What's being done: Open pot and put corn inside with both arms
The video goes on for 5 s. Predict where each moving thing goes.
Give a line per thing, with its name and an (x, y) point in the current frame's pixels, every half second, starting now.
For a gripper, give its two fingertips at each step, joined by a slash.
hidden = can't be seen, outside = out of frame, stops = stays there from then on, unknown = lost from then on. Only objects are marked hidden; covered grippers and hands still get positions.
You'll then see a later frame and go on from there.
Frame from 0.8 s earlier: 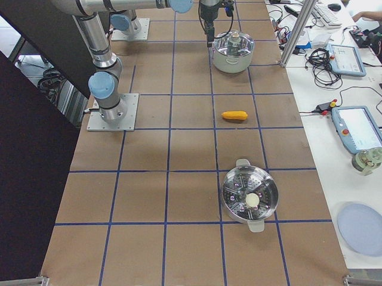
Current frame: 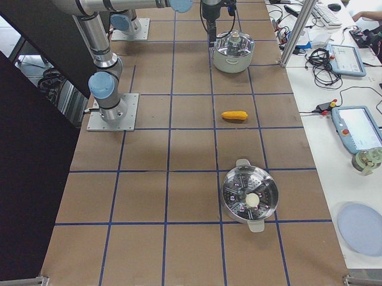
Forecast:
yellow corn cob: (235, 116) (235, 116) (235, 116) (235, 115) (235, 115) (234, 99) (233, 79) (233, 62) (233, 54) (233, 46) (233, 48)
glass pot lid: (233, 43) (233, 43) (233, 43) (233, 43) (233, 43) (231, 34) (228, 24) (225, 17) (224, 24) (223, 30) (223, 30)
right gripper: (212, 47)/(212, 43) (223, 74)/(223, 70) (235, 101)/(235, 96) (240, 116)/(240, 111) (237, 117)/(237, 112) (237, 102)/(237, 97) (237, 82)/(237, 77) (236, 65)/(236, 60) (236, 56)/(236, 52) (236, 48)/(236, 44) (234, 42)/(234, 37)
left gripper: outside outside outside (237, 35)/(237, 31) (237, 39)/(236, 34) (234, 31)/(233, 27) (230, 20)/(230, 17) (227, 14)/(227, 11) (226, 20)/(225, 17) (224, 26)/(224, 23) outside

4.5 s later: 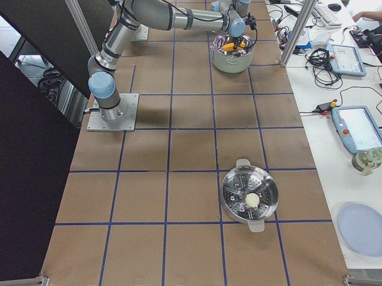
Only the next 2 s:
right gripper: (236, 48)/(236, 44) (234, 42)/(234, 38) (232, 35)/(231, 31) (227, 31)/(226, 27) (210, 36)/(210, 32)

